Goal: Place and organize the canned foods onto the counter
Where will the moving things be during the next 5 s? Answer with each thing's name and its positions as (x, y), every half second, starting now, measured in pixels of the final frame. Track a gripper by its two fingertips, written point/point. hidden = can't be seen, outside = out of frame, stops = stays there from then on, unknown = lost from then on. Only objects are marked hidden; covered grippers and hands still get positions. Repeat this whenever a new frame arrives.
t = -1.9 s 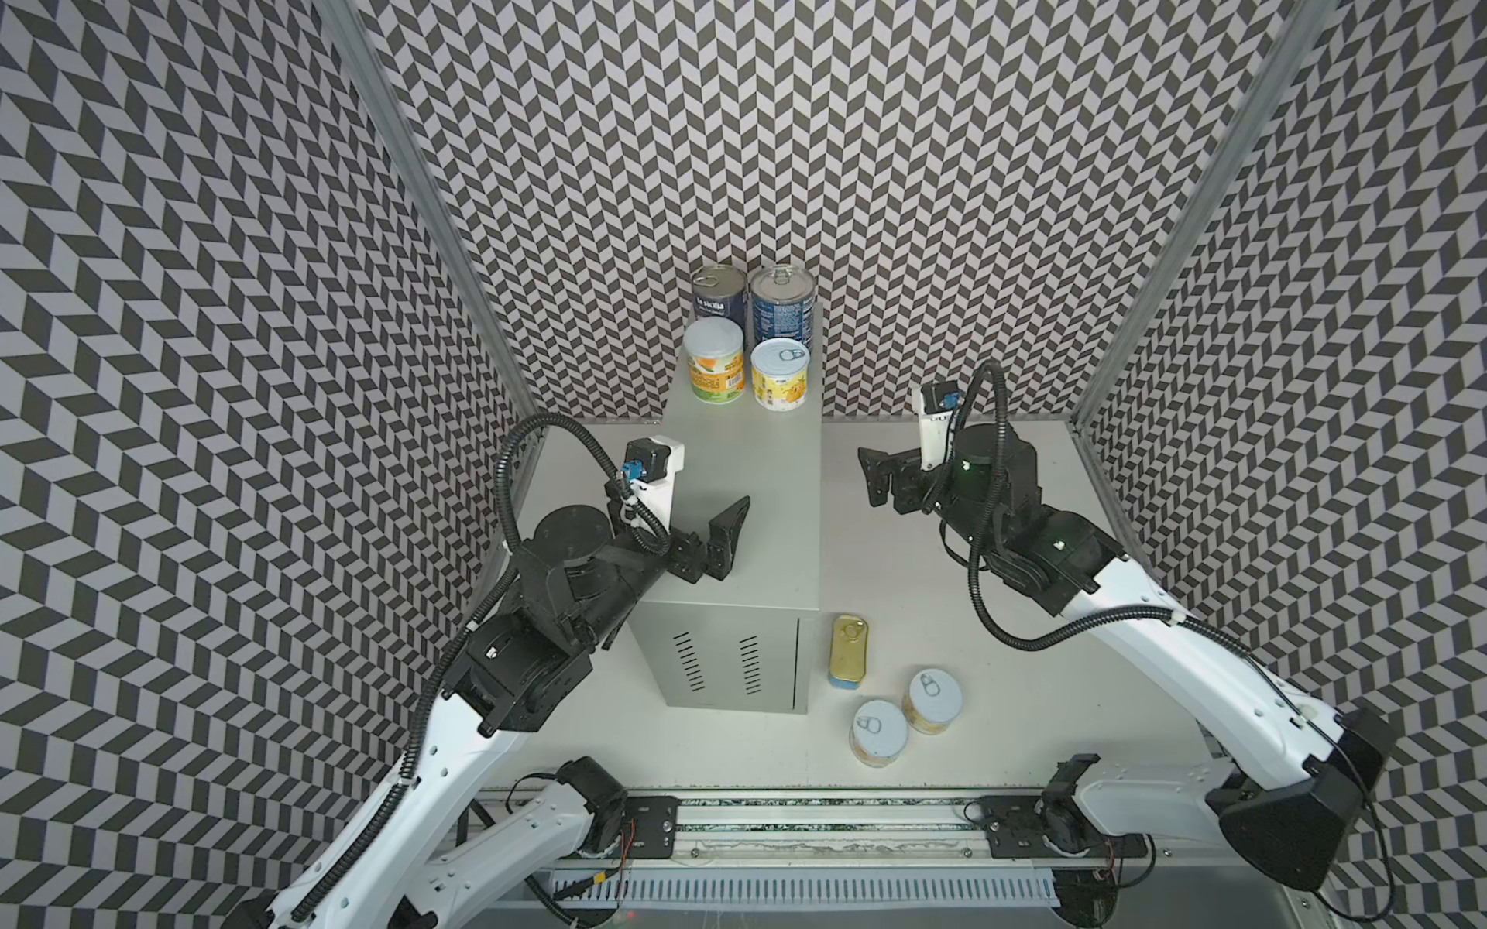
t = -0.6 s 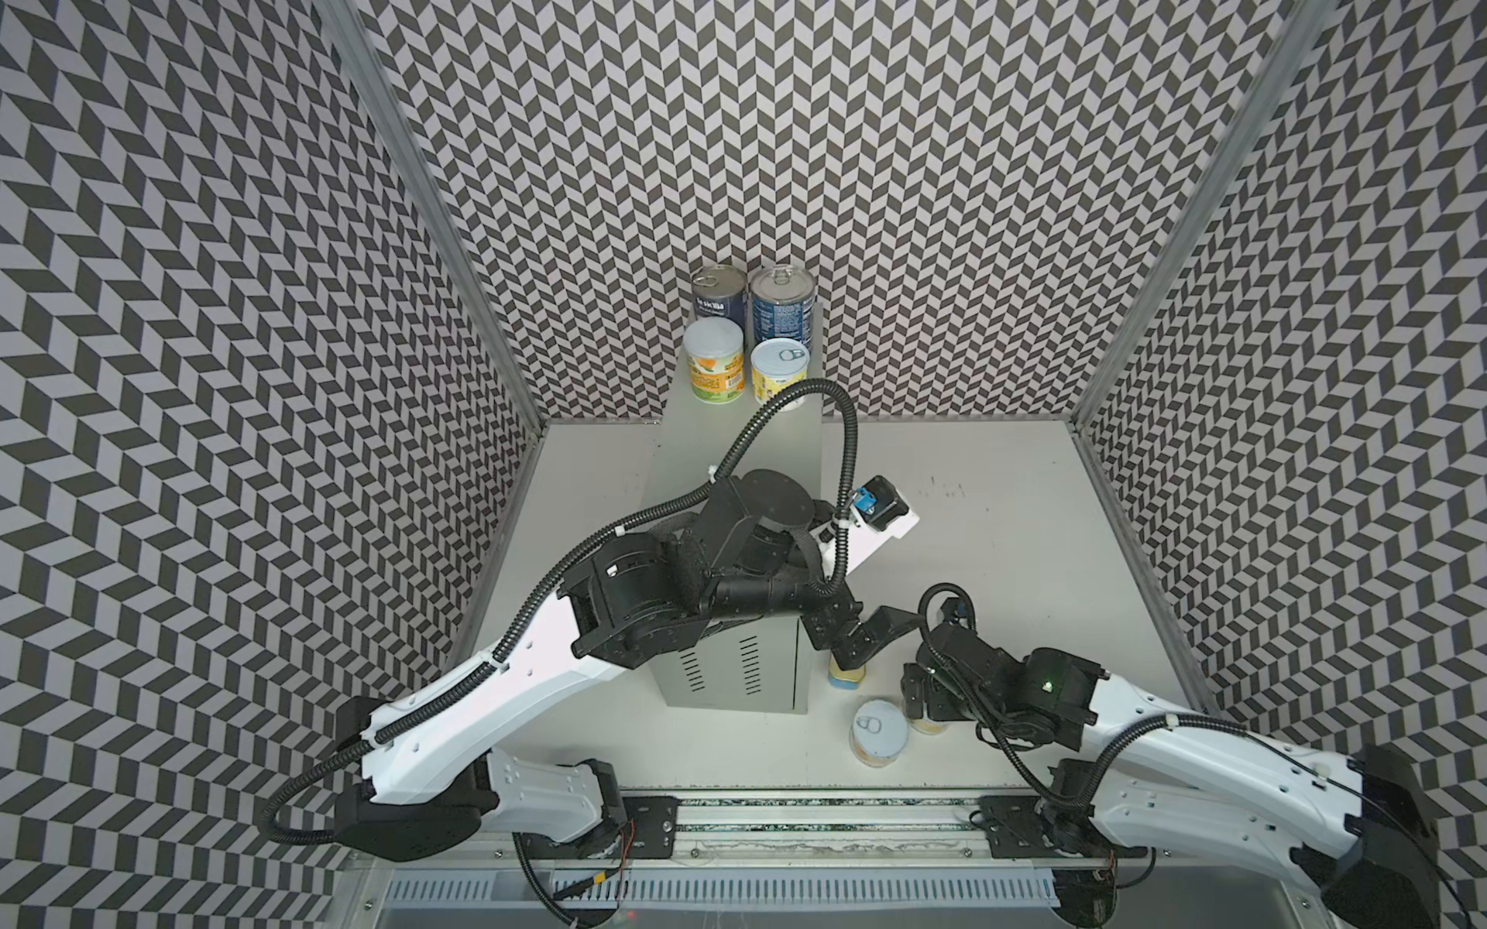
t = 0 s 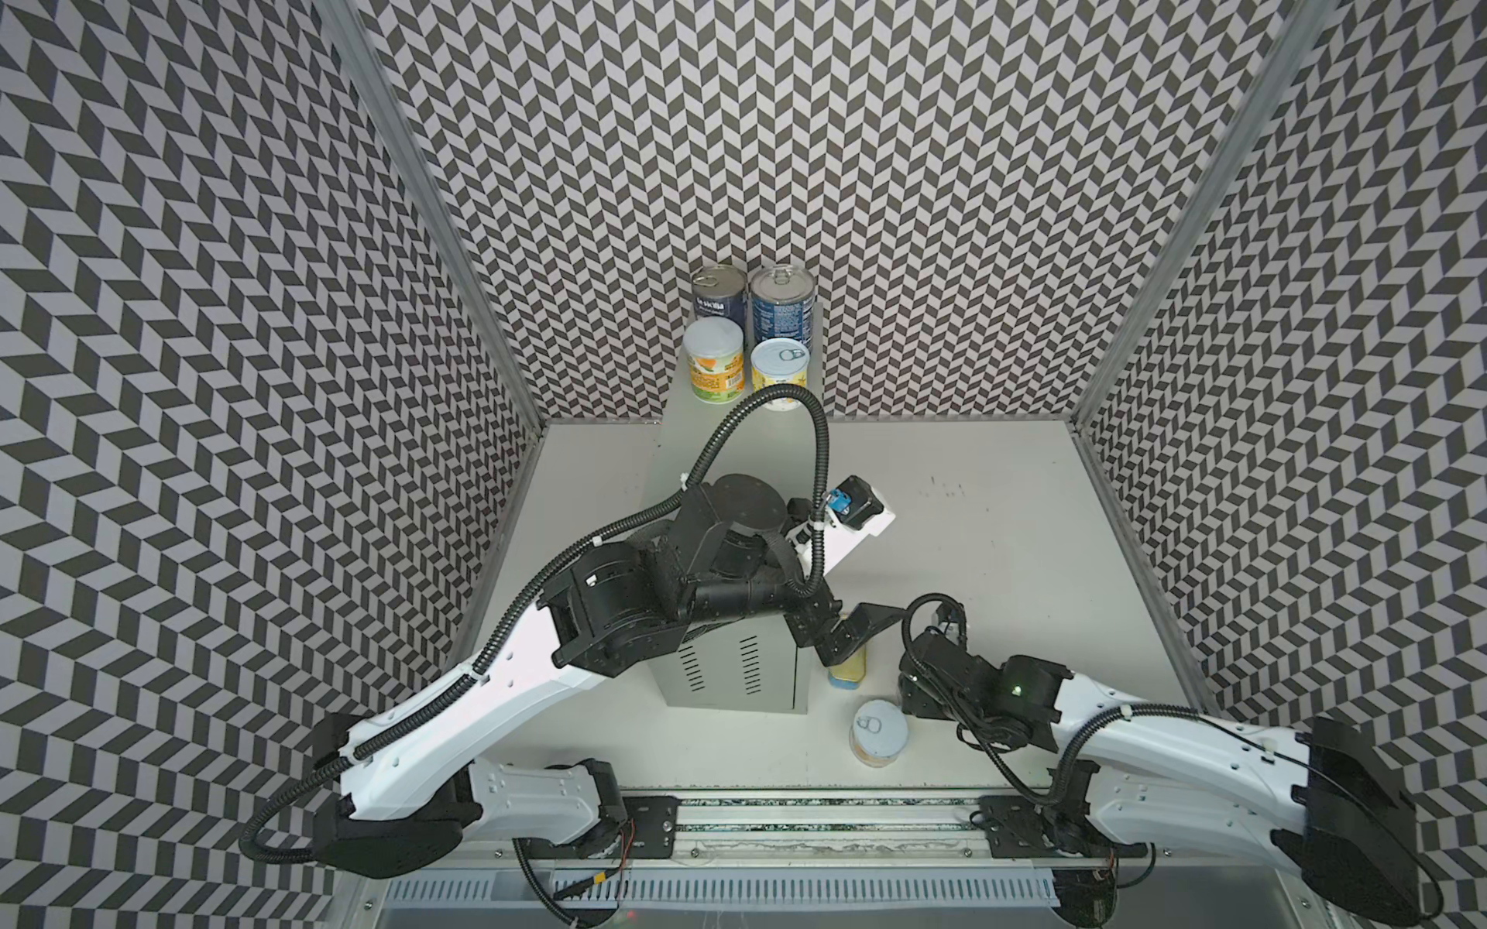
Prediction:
yellow-labelled can with pull-tab lid: hidden hidden hidden hidden (918, 481) (895, 381) (783, 425) (778, 447) (778, 455) (776, 458) (747, 434)
robot's left gripper: (858, 539)/(902, 615) (844, 518)/(889, 588) (846, 514)/(890, 583) (830, 500)/(879, 568) (742, 468)/(807, 528) (672, 466)/(747, 512) (673, 457)/(745, 494) (680, 461)/(750, 501) (699, 463)/(766, 502) (726, 449)/(790, 486) (742, 440)/(798, 472)
robot's right gripper: (905, 680)/(951, 684) (887, 588)/(932, 594) (878, 588)/(930, 590) (890, 581)/(934, 581) (894, 485)/(943, 477) (867, 393)/(916, 370) (765, 437)/(809, 402) (753, 464)/(796, 427) (745, 440)/(800, 396) (833, 445)/(902, 404) (861, 478)/(927, 437)

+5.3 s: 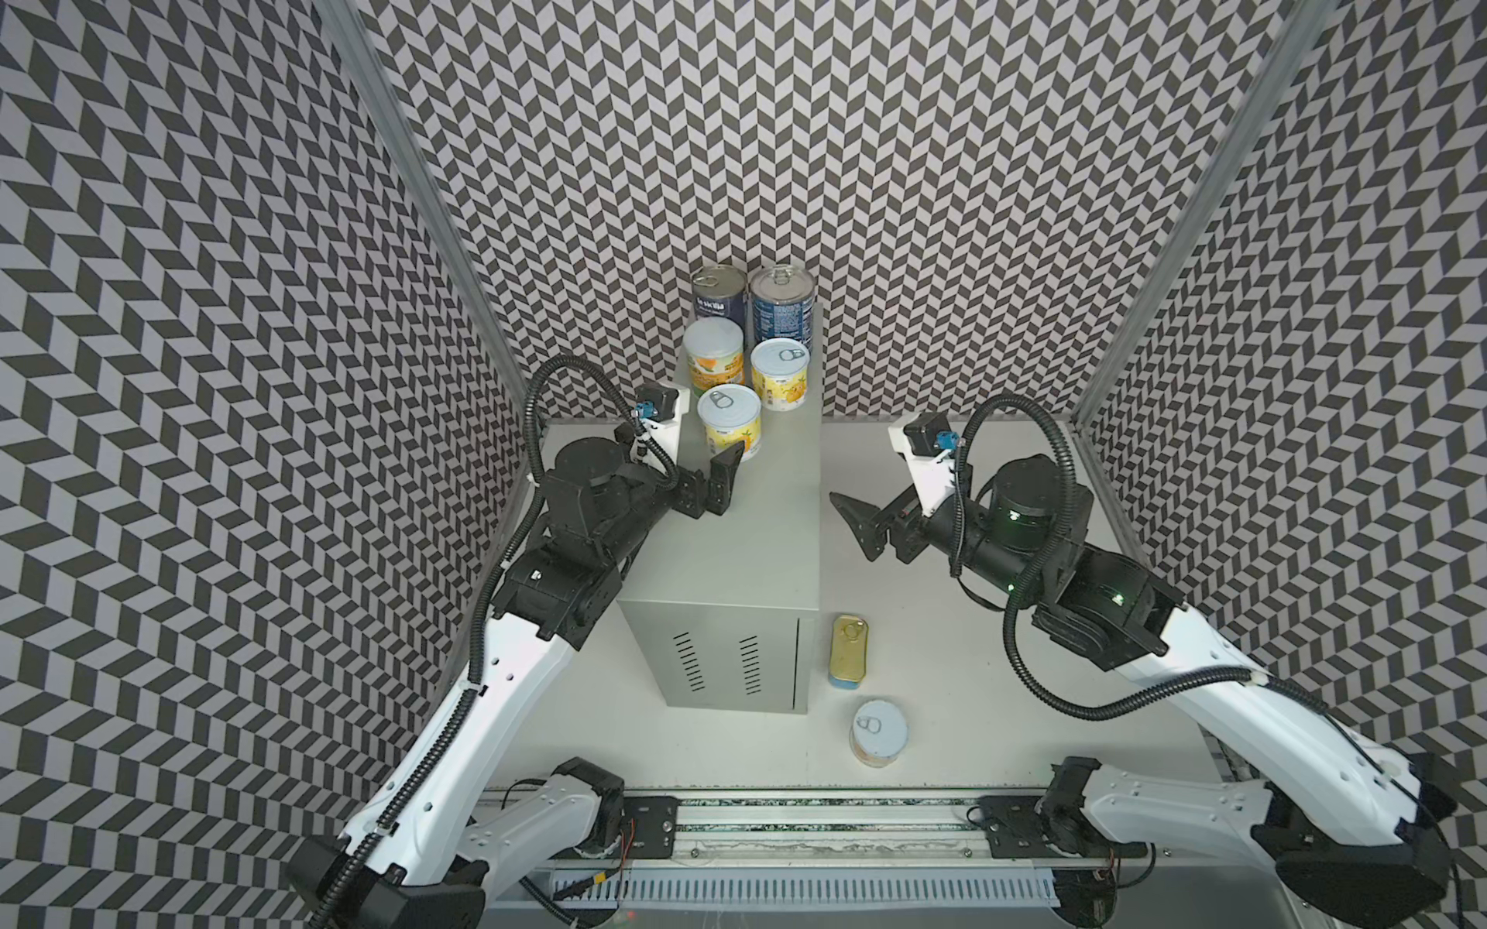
robot's left gripper: (733, 444)/(783, 469) (672, 430)/(724, 446) (689, 416)/(750, 441) (694, 410)/(753, 432) (698, 403)/(753, 424) (688, 408)/(740, 426) (687, 401)/(749, 423) (685, 396)/(738, 411) (688, 395)/(736, 410) (690, 395)/(741, 411) (646, 409)/(715, 428)
robot's right gripper: (850, 489)/(913, 443) (837, 494)/(897, 445) (832, 496)/(891, 447) (821, 513)/(872, 456) (809, 519)/(858, 461) (804, 518)/(852, 459) (804, 518)/(851, 460) (808, 520)/(856, 461) (808, 521)/(856, 462) (809, 521)/(857, 462) (809, 504)/(861, 449)

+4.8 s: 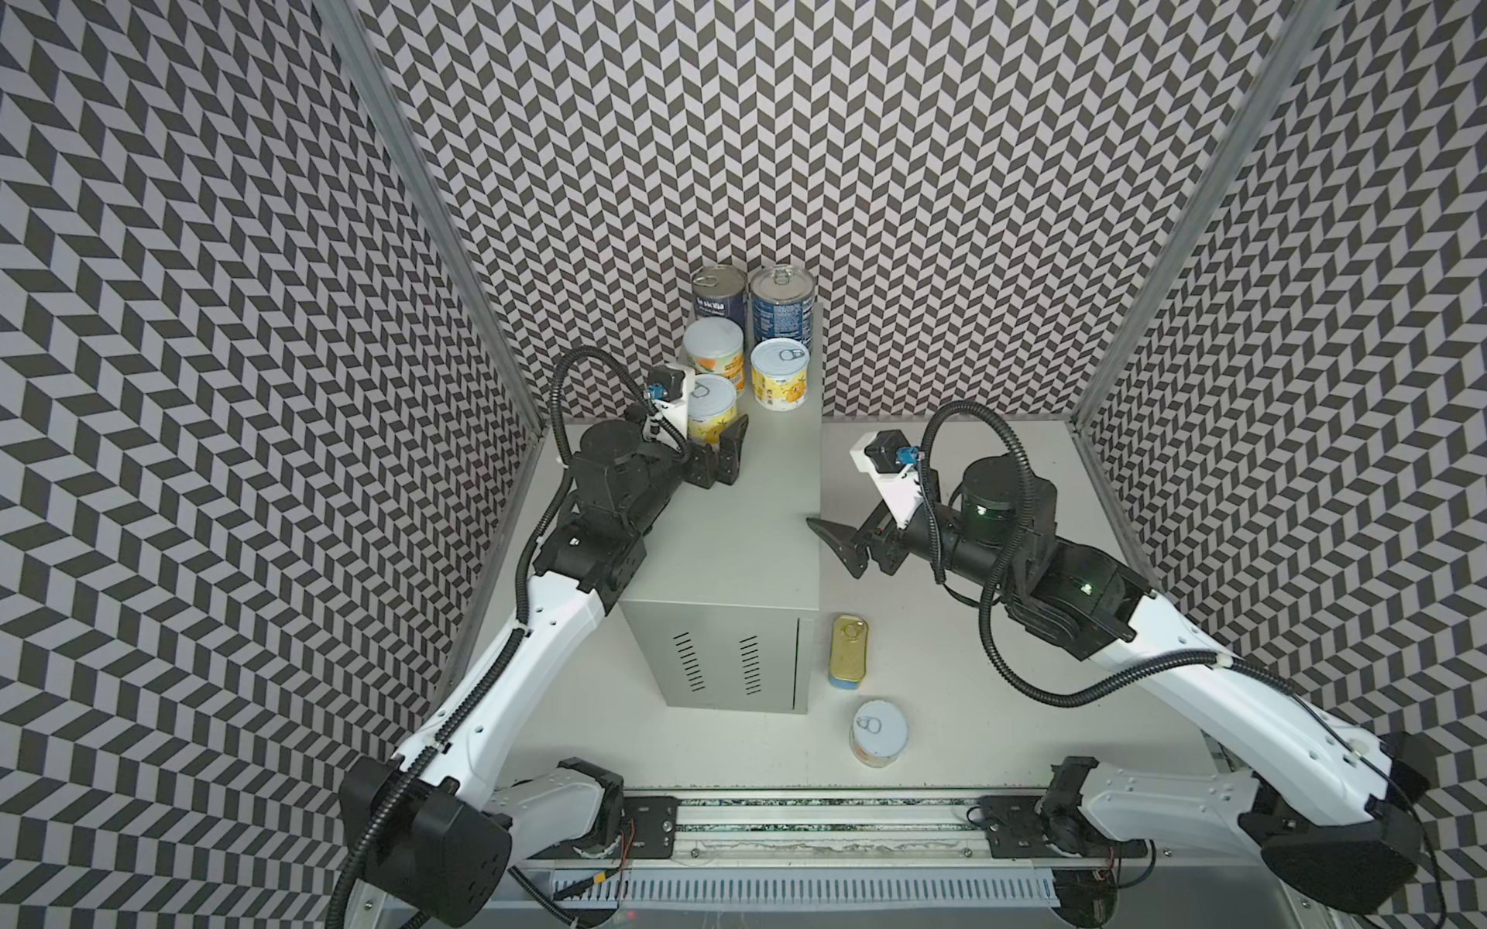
robot's left gripper: (680, 397)/(743, 417) (578, 423)/(654, 424) (589, 415)/(658, 413) (608, 409)/(673, 411) (615, 405)/(679, 409) (620, 405)/(682, 410) (618, 405)/(681, 409) (619, 405)/(681, 409) (612, 402)/(676, 405) (608, 395)/(672, 399) (643, 362)/(717, 389)
robot's right gripper: (809, 520)/(858, 461) (805, 470)/(864, 427) (806, 466)/(868, 431) (808, 465)/(871, 431) (807, 470)/(870, 436) (807, 474)/(869, 439) (807, 474)/(870, 439) (807, 474)/(870, 439) (808, 473)/(871, 439) (826, 473)/(890, 438) (861, 504)/(926, 473)

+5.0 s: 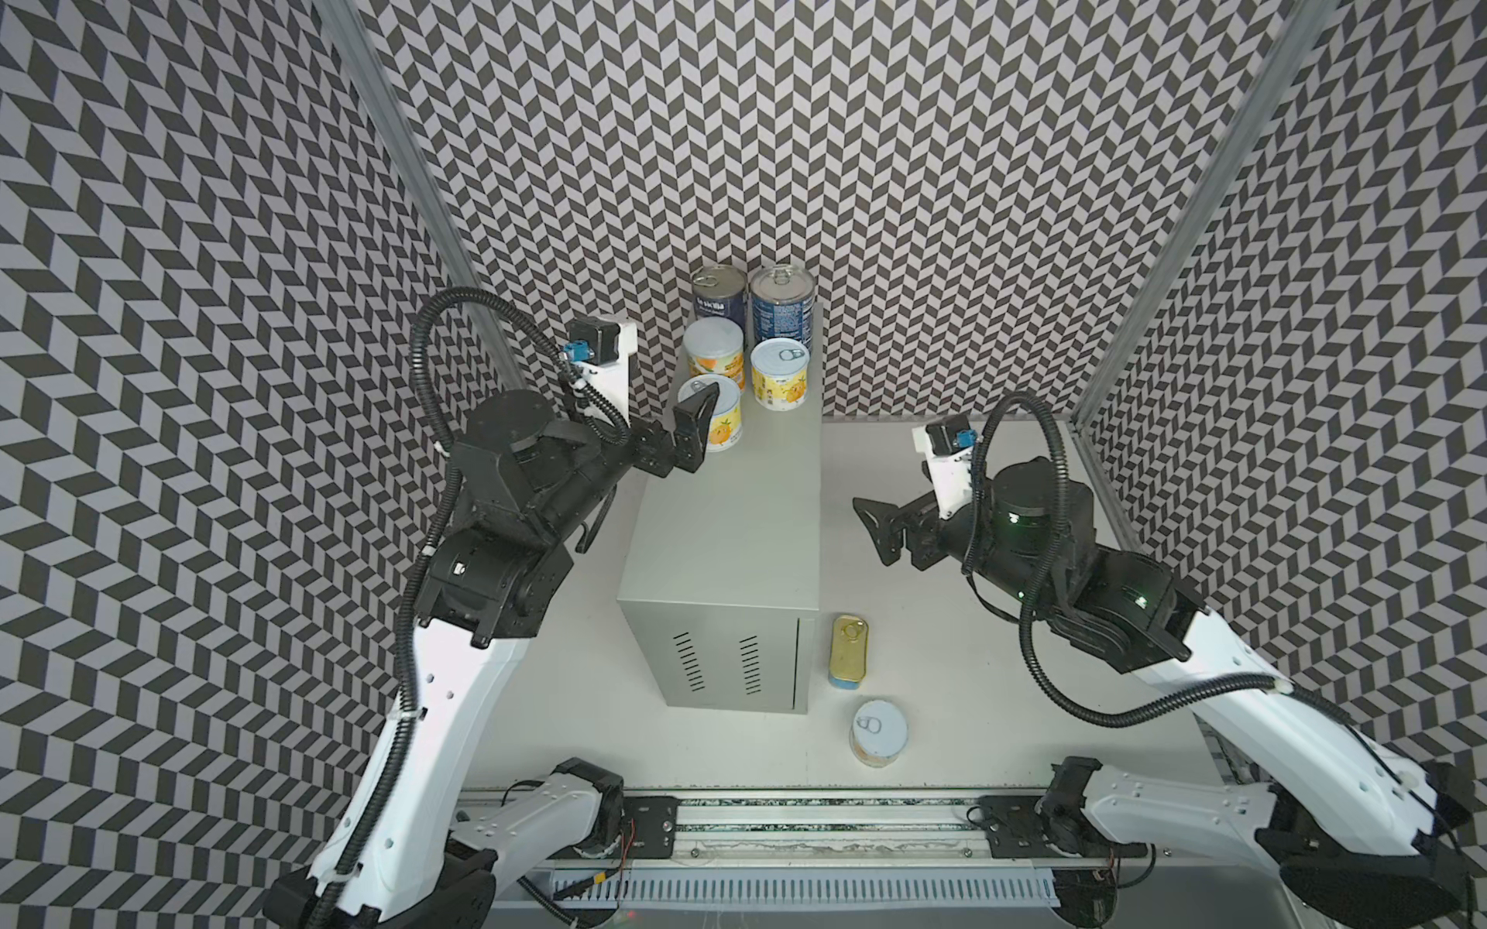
orange-labelled can with pull-tab lid: (878, 732) (878, 732) (878, 732) (878, 732) (886, 728) hidden hidden hidden hidden hidden (918, 520)
robot's left gripper: (639, 362)/(713, 386) (739, 431)/(798, 488) (774, 463)/(825, 521) (790, 473)/(837, 542) (835, 540)/(875, 619) (824, 533)/(865, 614) (835, 535)/(874, 616) (845, 538)/(882, 619) (851, 539)/(886, 620) (855, 541)/(890, 621) (841, 519)/(882, 595)
robot's right gripper: (857, 501)/(921, 469) (883, 610)/(944, 588) (864, 753)/(920, 713) (858, 779)/(915, 746) (859, 749)/(911, 730) (893, 684)/(937, 682) (921, 599)/(963, 603) (899, 561)/(944, 562) (895, 557)/(943, 558) (899, 553)/(940, 554) (902, 534)/(944, 531)

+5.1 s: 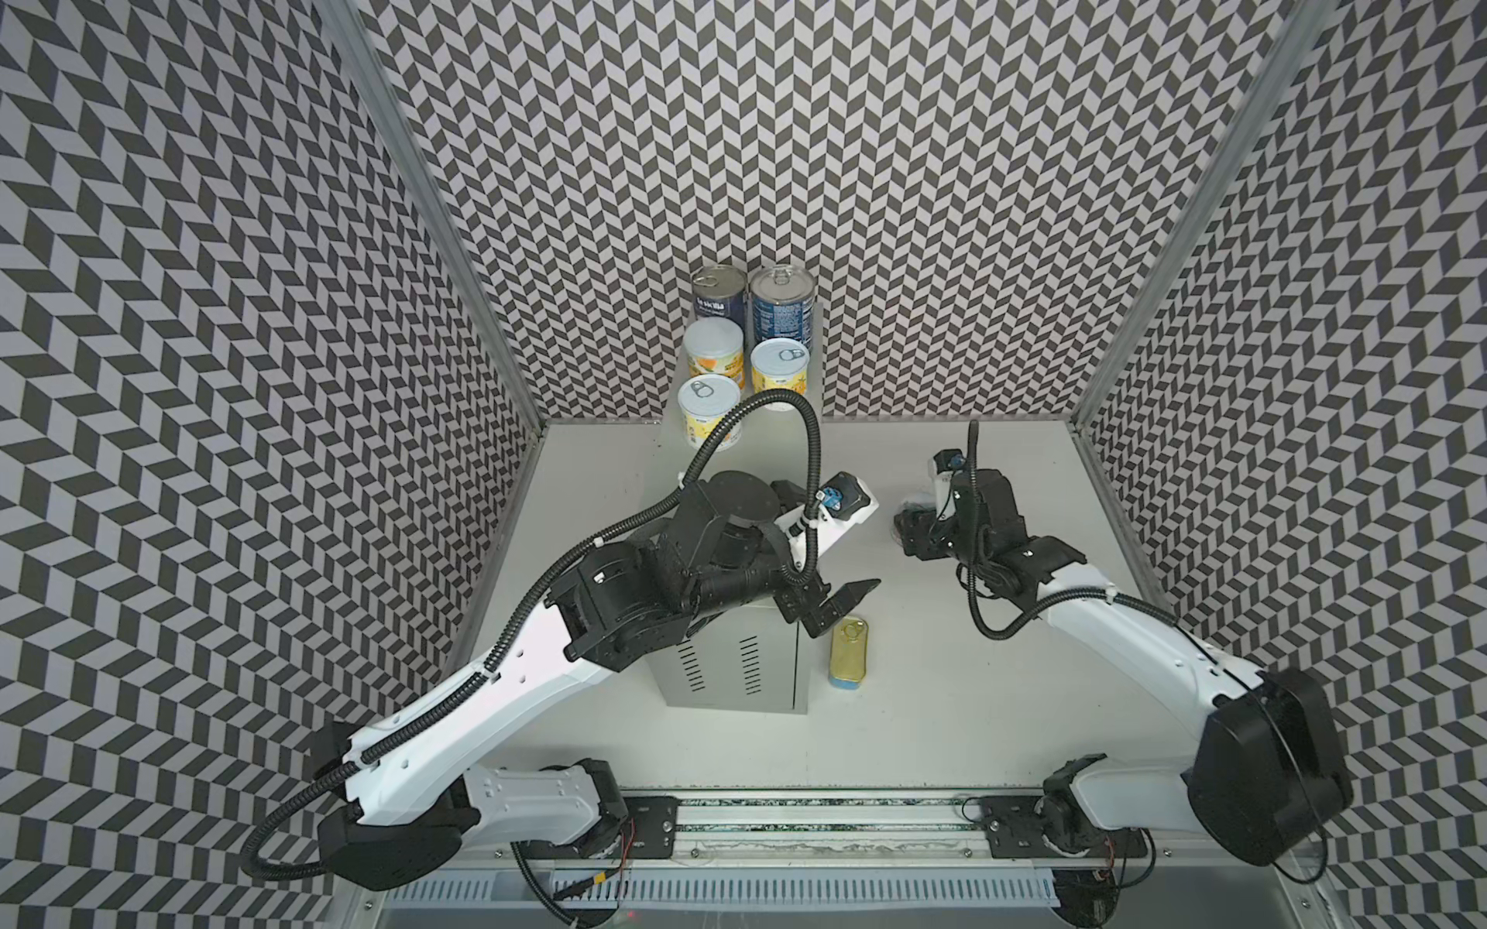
orange-labelled can with pull-tab lid: (918, 520) (912, 456) (840, 438) (806, 437) (785, 437) (785, 436) (785, 435) (784, 430) (782, 419) stops
robot's left gripper: (831, 510)/(875, 582) (764, 467)/(824, 524) (693, 449)/(764, 491) (667, 454)/(741, 490) (675, 462)/(747, 497) (670, 472)/(741, 506) (690, 485)/(755, 525) stops
robot's right gripper: (898, 519)/(940, 513) (892, 463)/(933, 445) (829, 441)/(867, 408) (778, 445)/(819, 411) (762, 438)/(808, 401) (763, 453)/(820, 409) (767, 453)/(821, 415) (766, 433)/(813, 404) (762, 419)/(806, 394) (756, 420)/(811, 389) (776, 441)/(831, 410)

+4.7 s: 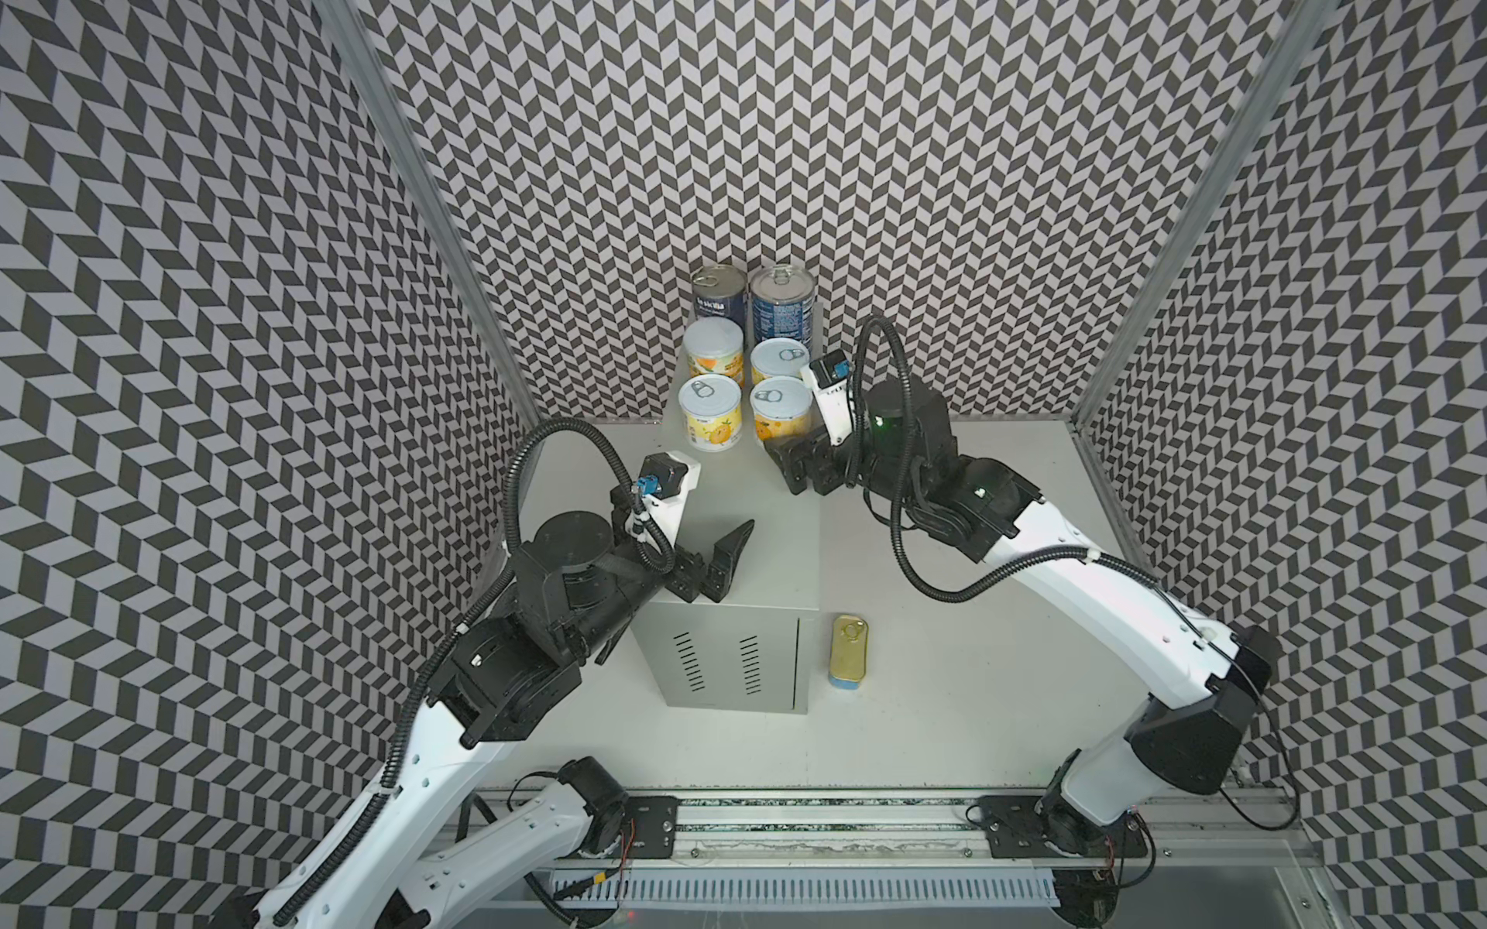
robot's left gripper: (684, 482)/(751, 523) (686, 482)/(752, 522) (683, 482)/(750, 523) (683, 485)/(749, 527) (682, 488)/(748, 529) (680, 487)/(747, 528) (680, 487)/(747, 528) (679, 487)/(746, 529) (680, 487)/(746, 529) (681, 488)/(748, 530) (649, 480)/(723, 510)
robot's right gripper: (769, 440)/(826, 409) (776, 436)/(828, 408) (769, 433)/(818, 406) (768, 435)/(812, 411) (766, 432)/(808, 410) (767, 432)/(808, 410) (765, 433)/(806, 410) (765, 433)/(805, 411) (763, 435)/(804, 411) (780, 420)/(842, 389) (793, 408)/(859, 383)

